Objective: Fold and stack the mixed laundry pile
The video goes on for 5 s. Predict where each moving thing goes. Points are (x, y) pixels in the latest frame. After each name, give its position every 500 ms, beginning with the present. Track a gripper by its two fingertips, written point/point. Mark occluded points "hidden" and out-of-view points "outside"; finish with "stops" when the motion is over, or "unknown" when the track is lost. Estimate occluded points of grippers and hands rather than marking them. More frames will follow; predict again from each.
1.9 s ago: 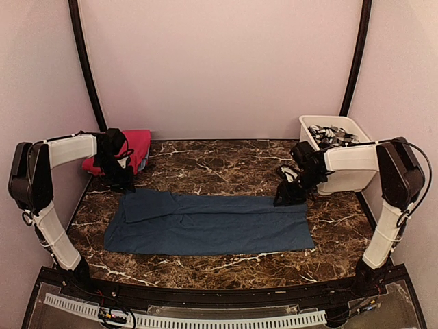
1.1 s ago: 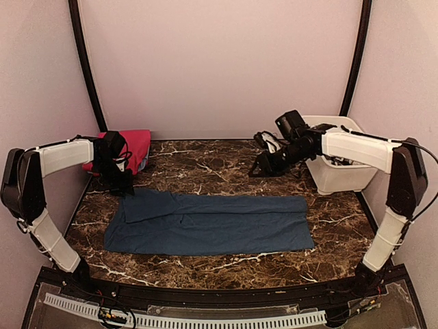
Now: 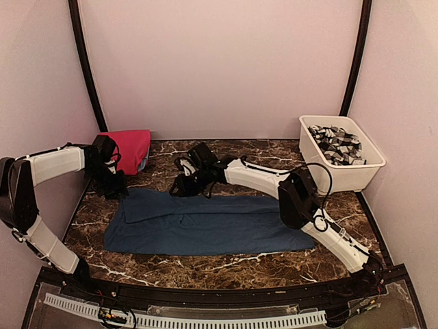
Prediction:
robot's left gripper: (121, 197)/(128, 194) (121, 197)/(129, 194) (121, 198)/(129, 194) (119, 198)/(127, 195) (119, 199)/(127, 196) (118, 200)/(127, 196) (115, 198)/(124, 196) (113, 196)/(122, 193) (112, 197)/(121, 195) (119, 203)/(130, 202) (106, 189)/(117, 181)
robot's right gripper: (170, 194)/(177, 194) (164, 191)/(170, 192) (166, 196)/(170, 197) (167, 196)/(168, 197) (166, 198)/(168, 198) (163, 191)/(163, 191) (157, 208)/(157, 208) (158, 224)/(159, 224) (167, 238)/(168, 238) (164, 224)/(169, 221) (132, 220)/(137, 214)

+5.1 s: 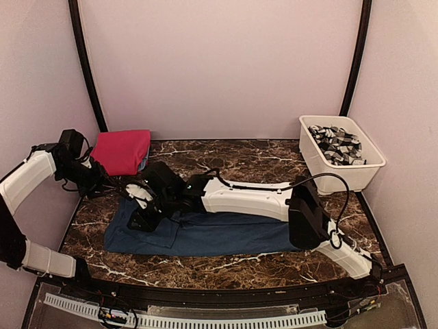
robot's left gripper: (107, 194)/(116, 185) (115, 219)/(122, 208) (125, 222)/(131, 213) (128, 220)/(132, 214) (121, 227)/(126, 221) (125, 229)/(131, 223) (127, 226)/(130, 223) (126, 222)/(126, 222) (122, 237)/(122, 237) (122, 211)/(132, 201) (146, 222)/(157, 217)
robot's right gripper: (129, 227)/(134, 221) (146, 237)/(150, 233) (148, 235)/(152, 232) (149, 234)/(154, 231) (150, 232)/(155, 229) (152, 229)/(157, 226) (153, 229)/(158, 226) (152, 230)/(158, 226) (148, 218)/(155, 213) (207, 201)/(216, 198) (237, 220)/(246, 217)

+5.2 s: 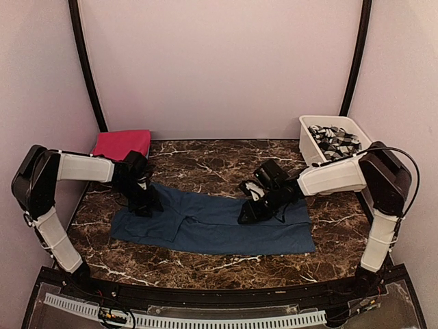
blue t-shirt: (212, 222) (221, 230) (218, 237) (219, 238) (215, 229) (208, 213) (203, 202) (203, 202) (204, 204) (205, 207) (205, 208)
robot's left gripper: (152, 215)/(163, 211) (186, 192)/(195, 189) (203, 169)/(213, 168) (181, 170)/(191, 167) (186, 204)/(195, 202) (197, 170)/(204, 169) (174, 162)/(185, 159) (159, 193)/(171, 189) (173, 215)/(181, 213) (171, 223)/(172, 223) (160, 230)/(170, 226)
robot's right gripper: (239, 223)/(248, 221) (224, 264)/(234, 261) (204, 250)/(217, 246) (216, 191)/(225, 189) (215, 199)/(222, 198) (226, 175)/(232, 175) (233, 165)/(243, 167) (223, 200)/(233, 201) (223, 209)/(227, 210) (239, 221)/(239, 221) (240, 227)/(249, 229)

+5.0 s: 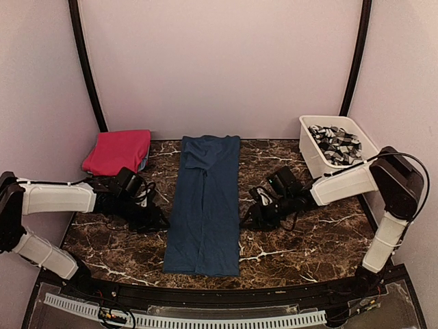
blue t-shirt: (205, 208) (205, 208) (205, 208) (206, 208) (206, 208) (207, 203) (208, 193) (208, 184) (209, 179) stops
robot's left gripper: (160, 230)/(170, 226) (154, 262)/(164, 260) (166, 269)/(173, 267) (164, 273)/(168, 272) (165, 274)/(165, 274) (168, 253)/(169, 253) (176, 219)/(176, 219) (180, 186)/(180, 186) (183, 180)/(184, 180) (182, 171)/(188, 168) (166, 169)/(180, 162)
robot's right gripper: (240, 227)/(249, 229) (232, 265)/(240, 266) (227, 276)/(234, 277) (230, 281)/(232, 281) (235, 281)/(235, 281) (233, 263)/(234, 263) (232, 226)/(233, 226) (232, 186)/(233, 187) (231, 178)/(232, 178) (231, 176)/(240, 178) (235, 164)/(248, 169)

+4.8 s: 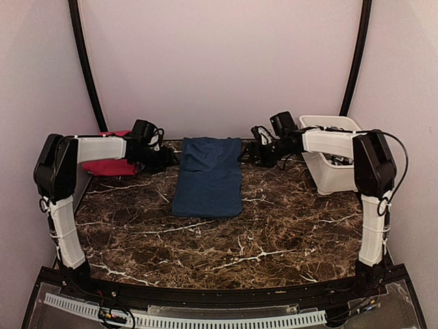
blue t-shirt: (209, 179) (209, 179) (209, 179) (209, 179) (209, 179) (209, 182) (210, 190) (206, 202) (205, 195) (207, 191) (209, 190)
robot's left gripper: (167, 170)/(180, 164) (189, 205)/(201, 200) (186, 213)/(195, 205) (163, 205)/(172, 198) (166, 211)/(174, 207) (173, 212)/(177, 209) (176, 224)/(176, 224) (161, 229)/(161, 229) (165, 188)/(165, 188) (176, 175)/(176, 175) (160, 162)/(168, 155)
robot's right gripper: (237, 161)/(251, 165) (211, 205)/(223, 209) (218, 209)/(228, 216) (241, 210)/(249, 215) (233, 208)/(238, 211) (231, 210)/(237, 213) (240, 223)/(241, 223) (247, 230)/(247, 231) (241, 187)/(241, 187) (237, 170)/(240, 172) (250, 150)/(262, 158)

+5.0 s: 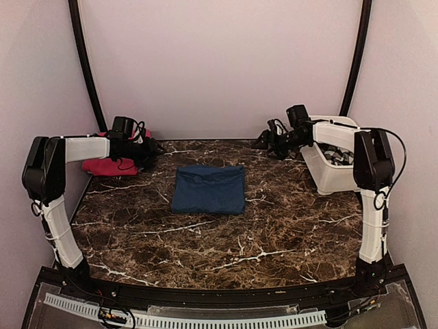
blue t-shirt: (209, 190) (209, 190) (209, 190) (209, 191) (213, 215) (216, 229) (216, 229) (216, 229) (216, 229) (217, 228) (218, 220)
robot's left gripper: (159, 160)/(167, 152) (186, 175)/(191, 171) (196, 170)/(200, 166) (188, 169)/(193, 165) (184, 197)/(190, 193) (183, 171)/(191, 171) (215, 192)/(217, 198) (220, 199)/(221, 204) (222, 208)/(222, 209) (222, 202)/(222, 203) (223, 190)/(223, 190)
robot's right gripper: (251, 148)/(263, 156) (228, 168)/(233, 172) (221, 169)/(226, 172) (229, 166)/(233, 169) (238, 193)/(244, 197) (243, 184)/(249, 185) (236, 190)/(242, 191) (242, 189)/(247, 191) (244, 189)/(249, 191) (247, 188)/(252, 190) (249, 190)/(254, 192)

